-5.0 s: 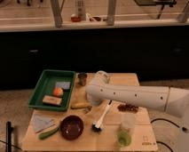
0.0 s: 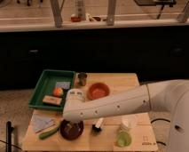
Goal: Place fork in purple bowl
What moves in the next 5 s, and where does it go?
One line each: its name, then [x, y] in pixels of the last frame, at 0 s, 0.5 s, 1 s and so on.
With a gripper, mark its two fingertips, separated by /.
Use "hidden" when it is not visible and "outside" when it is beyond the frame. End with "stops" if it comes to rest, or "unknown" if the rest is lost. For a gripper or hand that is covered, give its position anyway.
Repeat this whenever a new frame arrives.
metal fork: [75, 120] [75, 120] [75, 121] [75, 121] [75, 122] [74, 122] [75, 123] [76, 124] stops
robot's right gripper: [76, 122]/[71, 118] [76, 123]/[72, 119] [76, 123]/[72, 120] [76, 124]/[72, 121] [76, 124]/[72, 121] [81, 128]/[66, 118] [81, 129]/[62, 118] [79, 130]/[59, 119] [80, 131]/[60, 120] stops

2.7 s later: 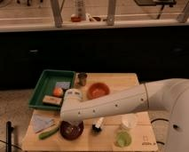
robot's right gripper: [82, 129]/[64, 117] [80, 130]/[60, 119] [80, 130]/[59, 120] [80, 132]/[60, 121] [80, 131]/[60, 121] [81, 131]/[61, 120] [83, 130]/[63, 119] [83, 129]/[64, 118] stops

